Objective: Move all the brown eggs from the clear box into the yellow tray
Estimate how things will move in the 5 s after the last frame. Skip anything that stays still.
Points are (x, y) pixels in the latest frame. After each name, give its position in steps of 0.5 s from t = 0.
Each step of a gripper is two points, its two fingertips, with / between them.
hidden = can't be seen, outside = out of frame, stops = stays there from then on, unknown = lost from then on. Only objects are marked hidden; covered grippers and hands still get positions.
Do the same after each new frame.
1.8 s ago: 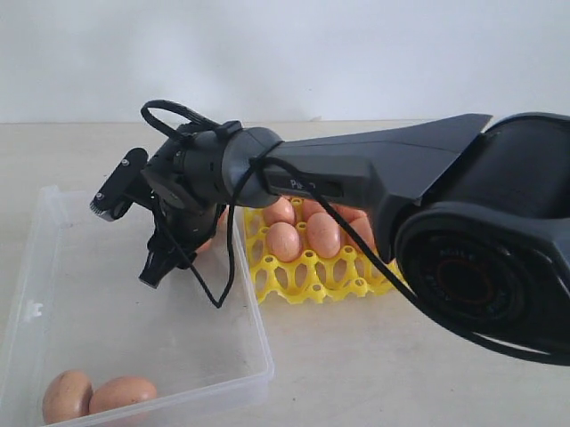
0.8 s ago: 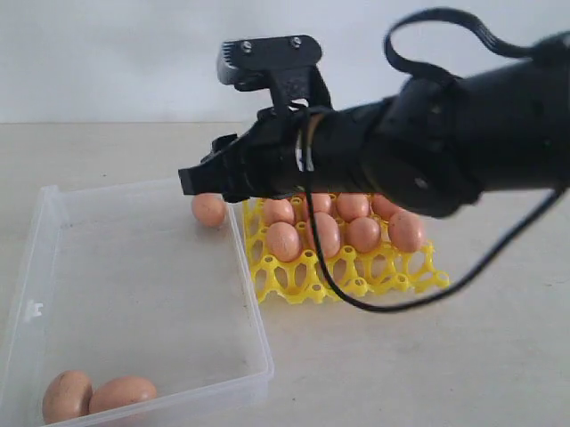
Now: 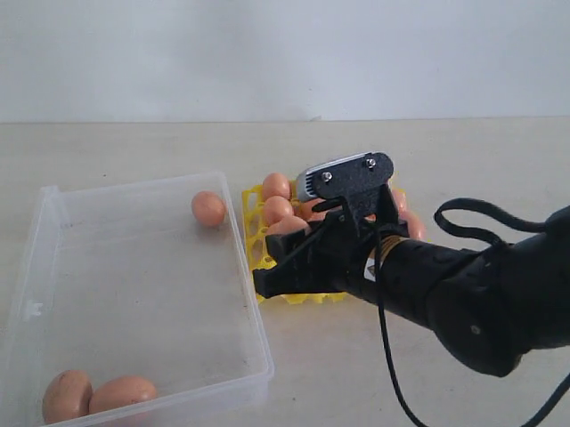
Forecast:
brown egg: (289, 237) (289, 246) (288, 255) (287, 264) (288, 258) (289, 259) (288, 266) (290, 270) stops
robot's right gripper: (267, 245)/(305, 232) (264, 259)/(303, 246) (259, 262)/(297, 249) (263, 271)/(300, 257) (264, 261)/(301, 248) (265, 263)/(302, 249) (265, 271)/(310, 254) (260, 232)/(307, 213) (173, 215)/(211, 183) (96, 244)/(127, 204) (166, 238)/(184, 203)

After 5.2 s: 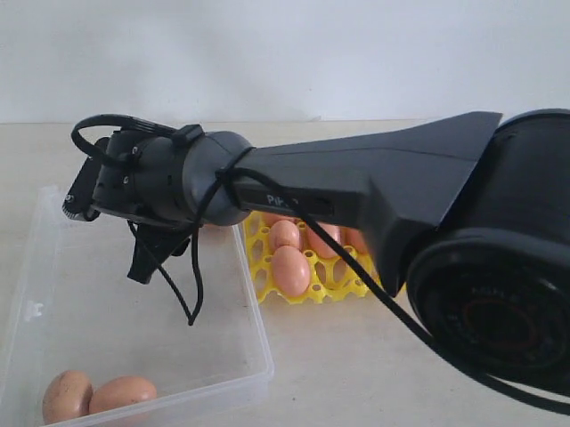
brown egg: (67, 398) (67, 398) (67, 398) (67, 397) (69, 395) (69, 395) (69, 395) (69, 395) (69, 395) (66, 390) (62, 384)
brown egg: (123, 399) (123, 399) (123, 399) (123, 397) (124, 395) (124, 395) (124, 395) (124, 395) (124, 395) (124, 391) (123, 385)
robot's right gripper: (175, 234)/(193, 200) (185, 216)/(199, 182) (184, 219)/(198, 186) (196, 219)/(211, 188) (196, 220)/(210, 190) (190, 169)/(190, 169) (177, 228)/(192, 215) (170, 233)/(193, 195) (197, 239)/(214, 202) (199, 235)/(215, 200) (212, 214)/(212, 213)

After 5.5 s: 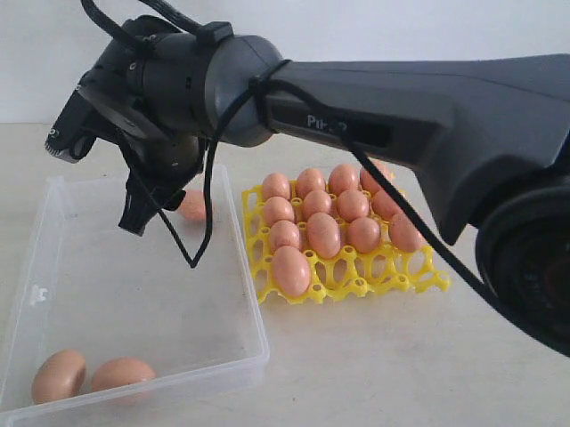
brown egg: (194, 205) (197, 202) (199, 200) hidden hidden hidden hidden hidden hidden (150, 286) (146, 286)
brown egg: (59, 378) (61, 379) (63, 380) (66, 379) (68, 377) (70, 376) stops
robot's right gripper: (169, 197)/(188, 158) (153, 208)/(168, 162) (185, 214)/(195, 172) (182, 223)/(193, 182) (191, 219)/(202, 182) (189, 218)/(201, 180) (186, 217)/(197, 178) (181, 217)/(191, 183) (192, 212)/(218, 187) (137, 281)/(178, 265) (118, 292)/(160, 272)

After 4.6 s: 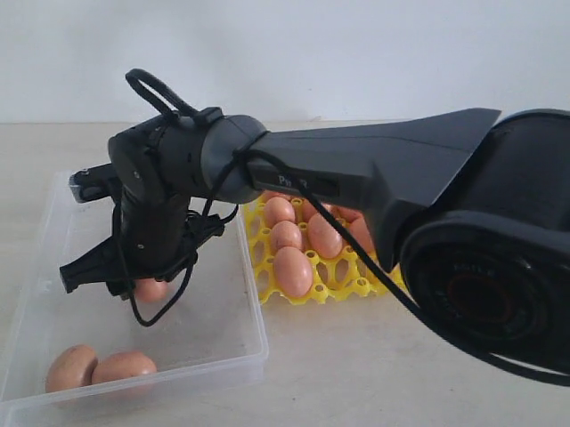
brown egg: (150, 286) (147, 287) (151, 295) (156, 300) (156, 301) (160, 306) (160, 303) (164, 281) (180, 210) hidden (318, 238)
robot's right gripper: (124, 291)/(167, 274) (118, 292)/(159, 270) (127, 311)/(160, 279) (132, 322)/(167, 283) (135, 332)/(167, 285) (138, 332)/(159, 281) (143, 333)/(165, 282) (138, 325)/(165, 283) (169, 203)/(217, 184) (273, 206)/(320, 199) (290, 237)/(335, 231)

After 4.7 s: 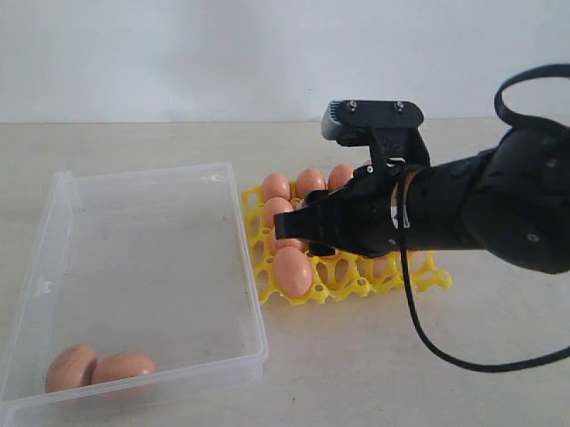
brown egg: hidden (318, 238) (317, 244) (322, 246) (328, 247) (328, 243) hidden hidden hidden (337, 268) (337, 268)
robot's right gripper: (293, 226)/(338, 220) (298, 252)/(342, 240) (299, 257)/(340, 243) (303, 260)/(344, 247) (306, 255)/(347, 242) (308, 254)/(350, 242) (309, 254)/(351, 244) (305, 257)/(357, 246) (305, 224)/(361, 207) (217, 227)/(265, 189) (102, 339)/(129, 279)

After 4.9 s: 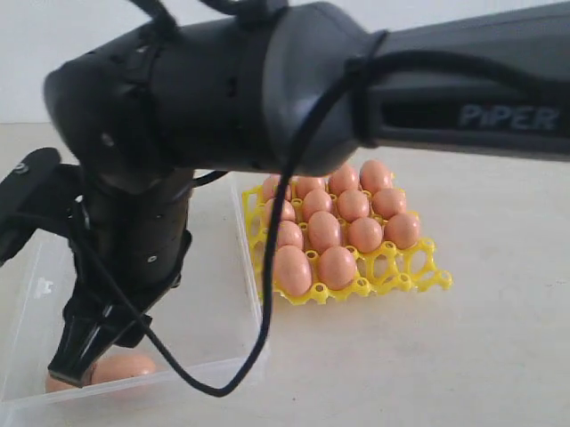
brown egg: (71, 372) (71, 372) (71, 372) (70, 376) (77, 382) (92, 388) (91, 388) (93, 387) (103, 382) (106, 375) (106, 367)
brown egg: (124, 374) (124, 374) (124, 374) (125, 372) (135, 368) (150, 363) (158, 360) (166, 359) (177, 360) (177, 358) (175, 355)
clear plastic box: (140, 285) (140, 285) (140, 285) (140, 286) (140, 290) (140, 295) stops
robot's right gripper: (117, 339)/(150, 281) (92, 331)/(103, 272) (102, 351)/(113, 293) (96, 380)/(109, 323) (108, 397)/(119, 340) (126, 384)/(148, 326) (112, 377)/(157, 317) (118, 370)/(180, 327) (135, 371)/(203, 342) (131, 363)/(194, 324) (160, 381)/(207, 324)

